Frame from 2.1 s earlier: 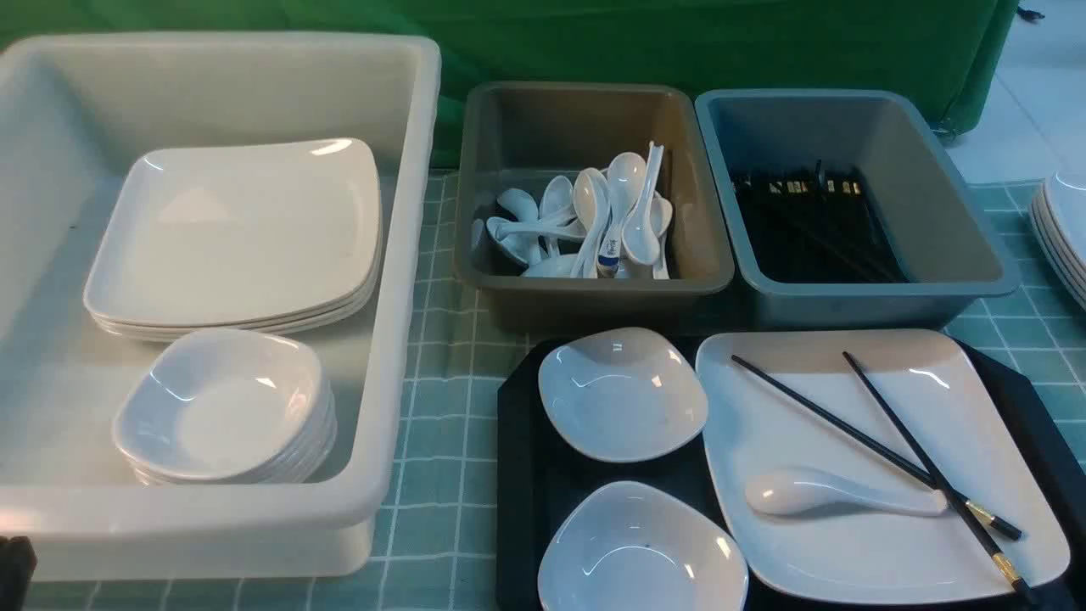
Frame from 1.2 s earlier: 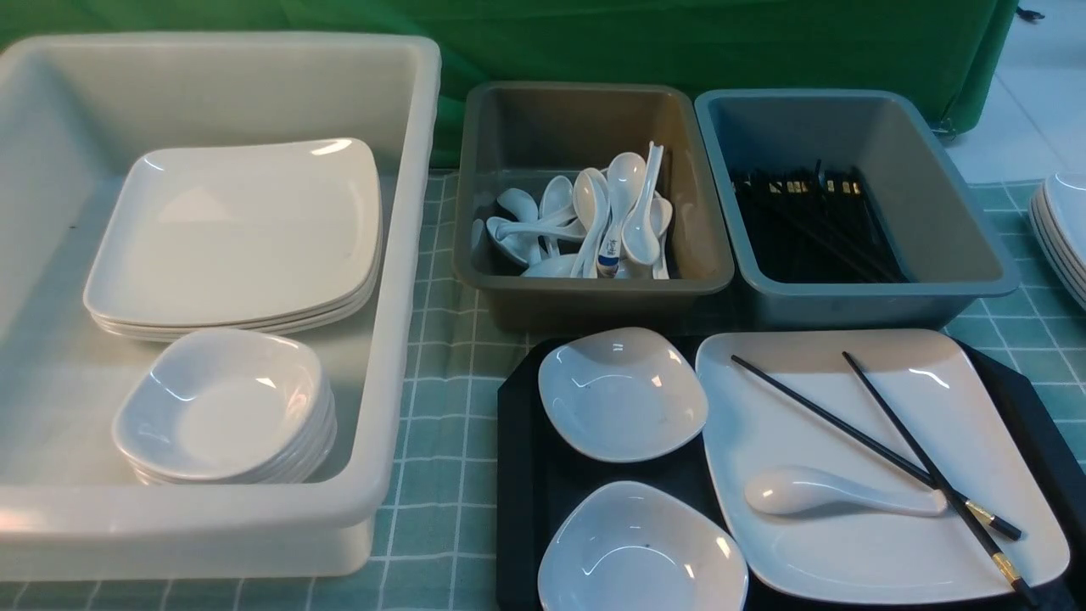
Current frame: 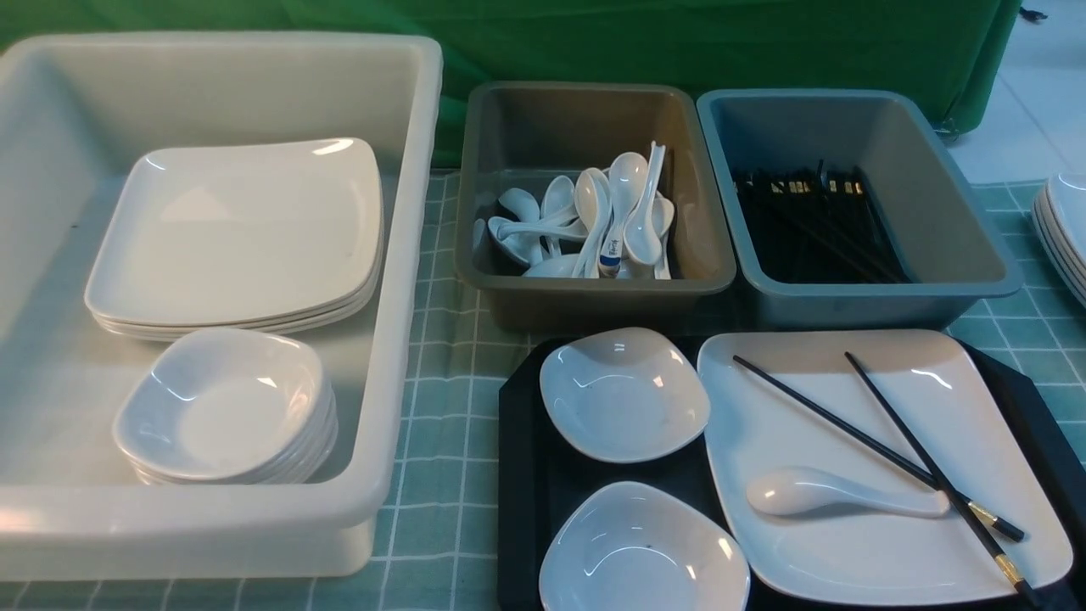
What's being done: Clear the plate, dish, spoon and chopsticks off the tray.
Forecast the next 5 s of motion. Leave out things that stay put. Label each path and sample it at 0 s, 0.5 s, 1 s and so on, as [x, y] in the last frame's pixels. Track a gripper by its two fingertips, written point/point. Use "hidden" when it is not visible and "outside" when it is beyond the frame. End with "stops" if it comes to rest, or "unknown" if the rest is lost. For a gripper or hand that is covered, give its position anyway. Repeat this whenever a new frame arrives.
black chopstick: [877, 446] [877, 446] [877, 446] [902, 453] [913, 403] [905, 269] [892, 141] [838, 143] [820, 229] stops
black chopstick: [942, 480] [942, 480] [942, 480] [940, 481] [933, 428] [920, 293] [905, 171] [875, 226] [871, 249] [840, 224] [840, 224]
white soup spoon: [840, 494] [840, 494] [840, 494] [829, 507] [823, 514] stops
robot's left gripper: outside outside [264, 479]/[264, 479] [268, 510]/[268, 510] [273, 493]/[273, 493] [280, 474]/[280, 474] [281, 480]/[281, 480] [288, 506]/[288, 506] [287, 522]/[288, 523] [281, 540]/[282, 540] [294, 503]/[295, 504]
robot's right gripper: outside outside [929, 433]/[981, 406] [873, 456]/[923, 435] [925, 453]/[934, 450] [958, 438]/[968, 434] [871, 137]/[879, 136] [825, 106]/[863, 105] [906, 69]/[913, 68] [979, 443]/[989, 439] [837, 537]/[892, 497]

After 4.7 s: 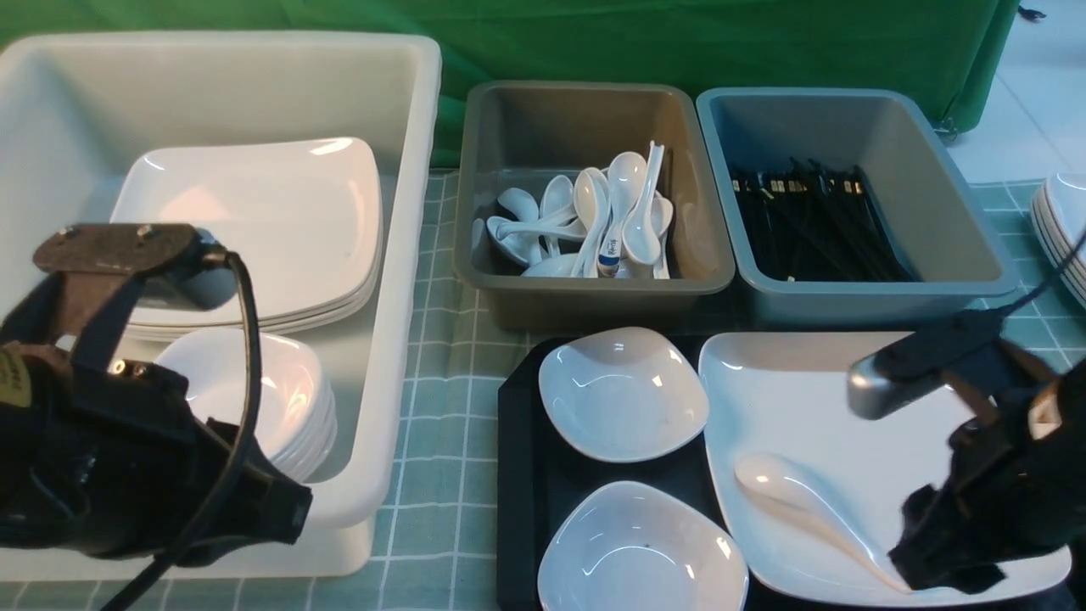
white soup spoon: [823, 514] [823, 514] [831, 436] [667, 132] [635, 241] stops
small white dish: [643, 558] [643, 558] [643, 558] [643, 558] [643, 558] [643, 558] [643, 558] [646, 560] [646, 547] [611, 470] [403, 355]
robot's left gripper: [291, 511]/[292, 512] [291, 512]/[292, 513] [289, 518]/[290, 518] [289, 520]/[290, 520] [291, 519]/[293, 520] [415, 535]/[416, 535] [591, 504]/[607, 514] [570, 503]/[632, 536] [573, 547]/[594, 556] [572, 494]/[575, 496] [263, 254]/[267, 254]
robot's right gripper: [909, 563]/[952, 534] [809, 532]/[863, 494] [824, 450]/[843, 438] [656, 148]/[675, 143] [690, 137]/[725, 126] [1015, 377]/[1019, 375] outside outside outside outside outside

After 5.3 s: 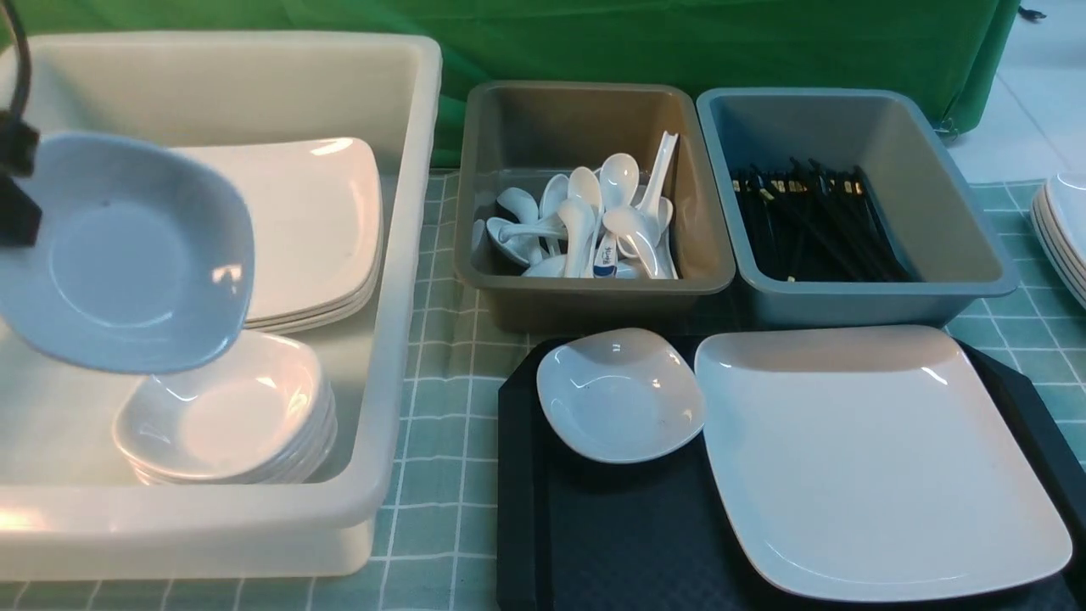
small white dish: [122, 251] [200, 360] [203, 389] [219, 399] [219, 399] hidden hidden [219, 399] stops
small white dish: [623, 394] [623, 394] [623, 394] [623, 394] [623, 394] [623, 394] [607, 397] [588, 378] [496, 282] [224, 186] [204, 328]
robot's left gripper: [25, 229]/[29, 229] [122, 328]/[126, 328] [106, 273]/[170, 275] [518, 297]/[551, 306] [621, 406]/[669, 448] [613, 424]/[643, 475] [620, 434]/[630, 451] [650, 452]/[653, 455] [615, 266]/[616, 267] [241, 228]/[243, 228] [263, 340]/[271, 343]

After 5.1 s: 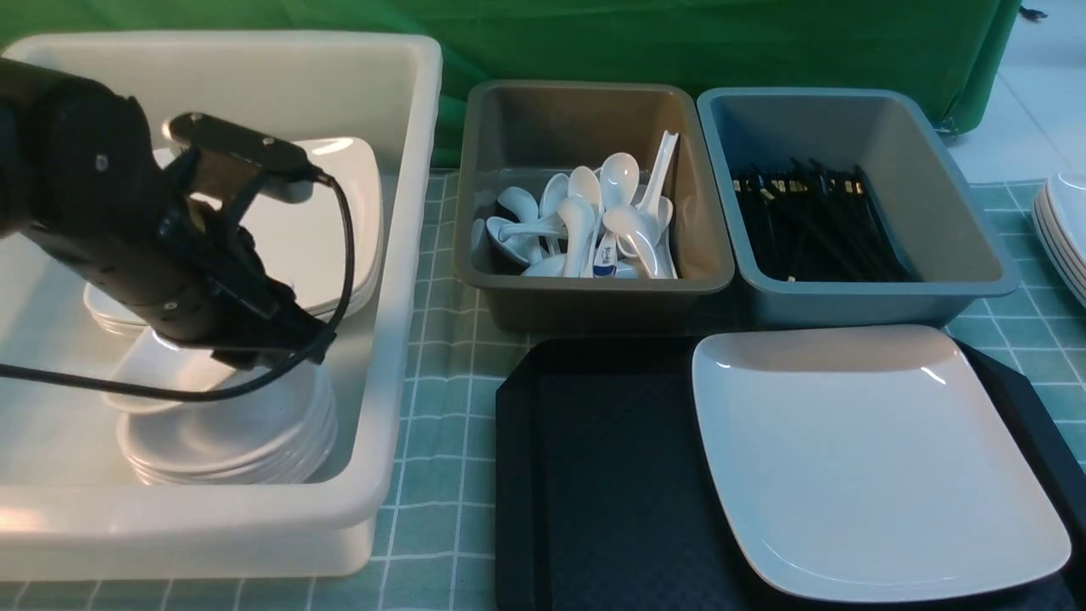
small white dish: [200, 356] [215, 394] stops
large white square plate: [879, 462] [879, 462] [884, 461] [888, 459] [893, 458] [880, 476] [880, 478] [837, 465] [735, 426] [654, 264] [551, 25]
robot's left gripper: [262, 341]/[280, 349] [286, 271]/[334, 276] [679, 395]/[679, 395] [411, 263]/[412, 263] [224, 331]/[225, 331] [224, 319]/[225, 319] [225, 320]/[227, 319] [225, 329]/[226, 329] [175, 346]/[176, 346] [104, 375]/[106, 375] [58, 401]/[60, 401]
robot's right gripper: outside [1027, 452]/[1048, 443] outside [784, 530]/[835, 481] [725, 570]/[783, 510] [716, 564]/[779, 507] [717, 574]/[750, 542] [655, 567]/[673, 544] [608, 433]/[616, 424] [574, 240]/[584, 231] outside

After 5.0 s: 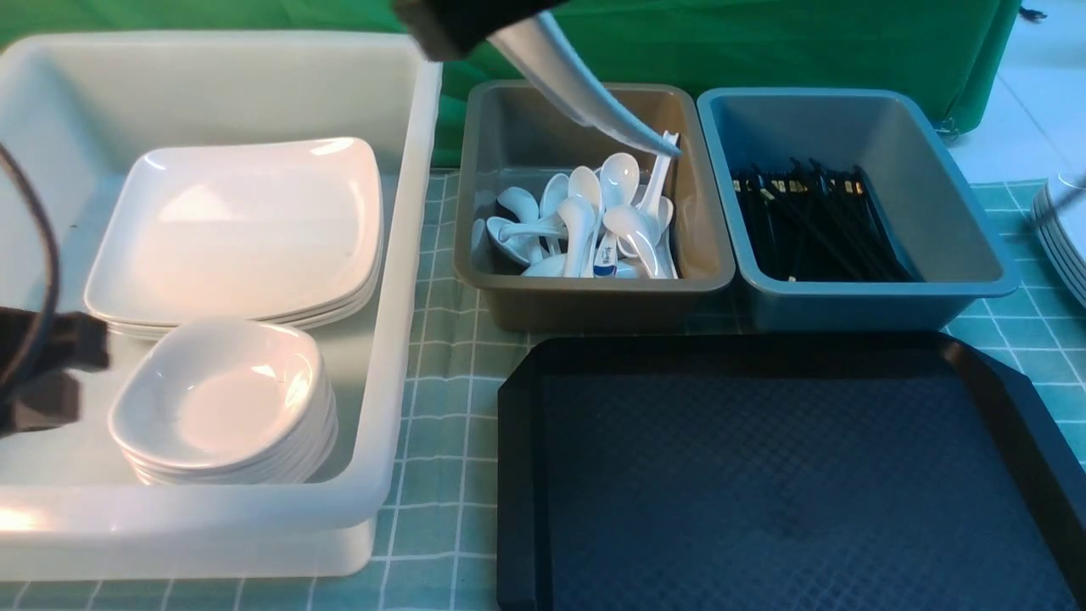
large white square plate: [551, 25] hidden [229, 93] [187, 166] [183, 183] [181, 222] [179, 262] [184, 278] [201, 266] [218, 254] [223, 242]
robot's left gripper: [58, 401]/[60, 401] outside outside outside outside outside outside stops
robot's right gripper: outside [187, 5]/outside [220, 178]/[222, 168] [175, 249]/[176, 238] [203, 290]/[202, 279] [226, 332]/[224, 317] [216, 370]/[214, 361] [226, 333]/[225, 324] [267, 294]/[267, 285] [276, 312]/[277, 273] [292, 307]/[317, 253]

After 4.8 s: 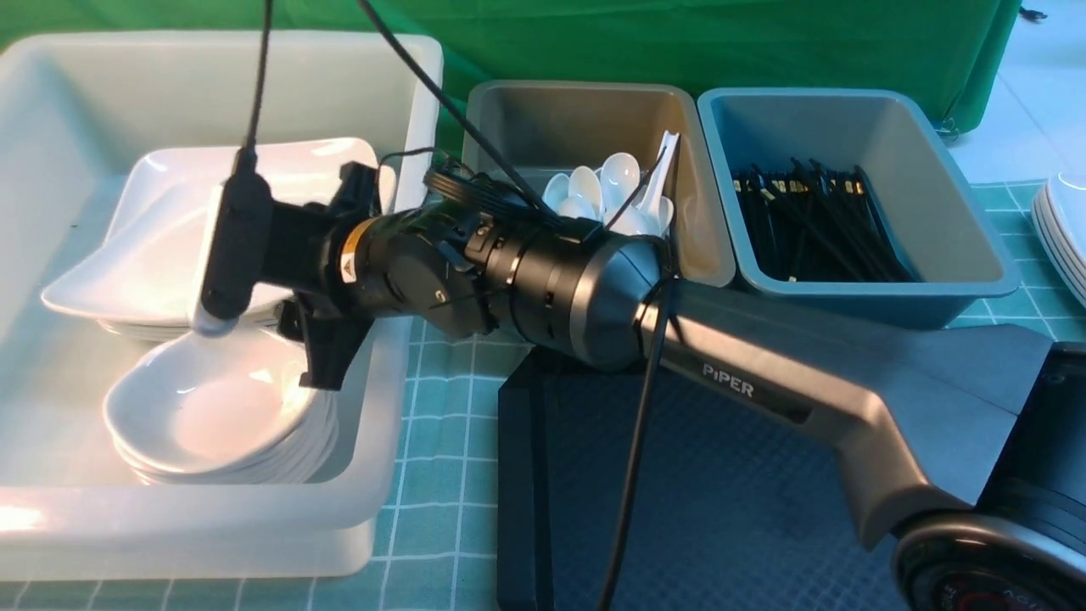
large white square plate: [221, 248] [225, 232] stops
robot's left gripper: outside outside [177, 336]/[178, 336] [169, 305]/[171, 305] outside outside outside [1, 528]/[5, 528] [26, 554]/[30, 554] stops
robot's right gripper: [287, 313]/[300, 257] [319, 318]/[344, 274] outside outside outside outside outside outside outside outside outside

